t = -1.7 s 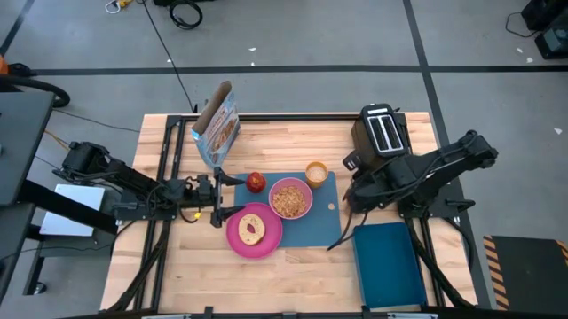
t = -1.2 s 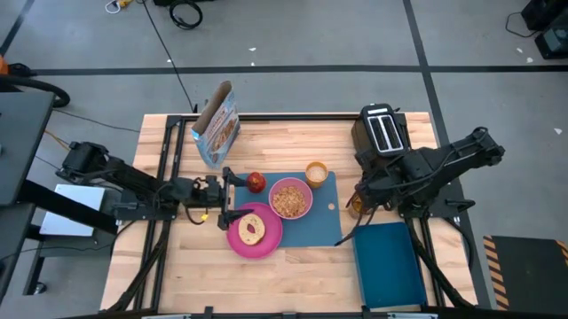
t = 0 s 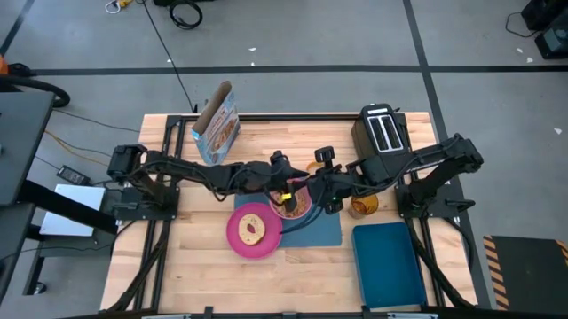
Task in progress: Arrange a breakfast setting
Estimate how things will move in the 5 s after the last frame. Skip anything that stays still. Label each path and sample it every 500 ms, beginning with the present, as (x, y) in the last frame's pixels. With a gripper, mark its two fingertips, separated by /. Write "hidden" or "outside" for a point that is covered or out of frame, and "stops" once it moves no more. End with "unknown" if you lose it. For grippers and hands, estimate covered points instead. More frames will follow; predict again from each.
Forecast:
iridescent metal spoon: (300, 182) (298, 182) (284, 167) (271, 152) (268, 148) (267, 148) (266, 147) (268, 145) (270, 147) (284, 158) (308, 184)
robot's left gripper: (309, 173)/(312, 180) (308, 173)/(309, 174) (296, 157)/(296, 158) (265, 134)/(266, 135) (264, 134)/(264, 134) (264, 134)/(264, 134) (263, 132)/(263, 133) (264, 130)/(264, 131) (269, 132)/(270, 133) (265, 139)/(270, 153) (247, 153)/(252, 167)
robot's right gripper: (311, 178)/(311, 178) (310, 179)/(309, 176) (320, 157)/(323, 149) (293, 178)/(296, 168) (273, 184)/(275, 177) (273, 173)/(274, 170) (273, 174)/(274, 172) (273, 173)/(273, 171) (273, 171)/(273, 171) (282, 187)/(282, 187) (312, 212)/(312, 212)

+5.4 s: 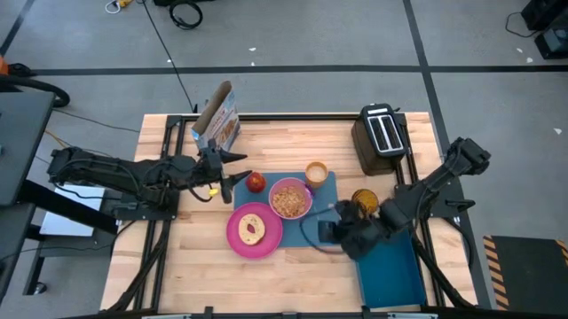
iridescent metal spoon: (313, 204) (321, 227) (332, 219) (326, 218) hidden hidden hidden (321, 215) stops
robot's left gripper: (248, 156)/(252, 170) (248, 172)/(251, 187) (246, 194)/(246, 210) (243, 206)/(241, 223) (241, 213)/(237, 230) stops
robot's right gripper: (320, 234)/(320, 234) (323, 256)/(324, 256) (334, 246)/(334, 247) (325, 241)/(325, 241) (320, 237)/(321, 237) (322, 239)/(324, 239) (320, 226)/(323, 226) (321, 218)/(323, 218) stops

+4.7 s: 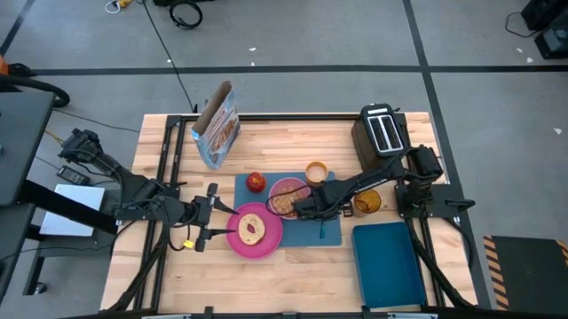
robot's left gripper: (239, 214)/(236, 231) (240, 214)/(236, 231) (239, 214)/(236, 231) (235, 210)/(232, 227) (235, 209)/(232, 226) (244, 189)/(244, 205) (257, 177)/(257, 179) (242, 171)/(242, 172) (228, 175)/(228, 175) (221, 173)/(221, 174) (222, 176)/(222, 176)
robot's right gripper: (322, 216)/(324, 216) (321, 217)/(323, 217) (320, 217)/(322, 217) (320, 218)/(322, 218) (322, 208)/(325, 208) (309, 201)/(310, 199) (289, 203)/(289, 203) (317, 192)/(317, 192) (337, 189)/(337, 188) (350, 189)/(350, 189) (355, 182)/(355, 182)

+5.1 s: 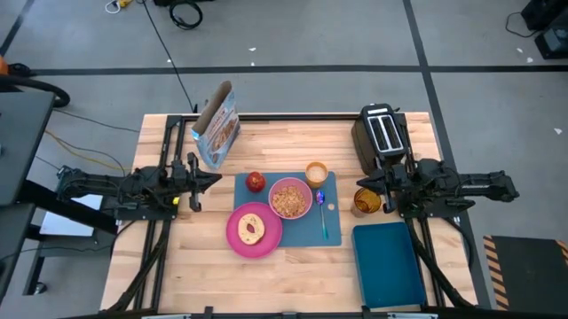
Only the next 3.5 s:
robot's left gripper: (222, 176)/(222, 176) (224, 179)/(224, 180) (224, 183)/(225, 184) (223, 201)/(223, 202) (224, 196)/(224, 197) stops

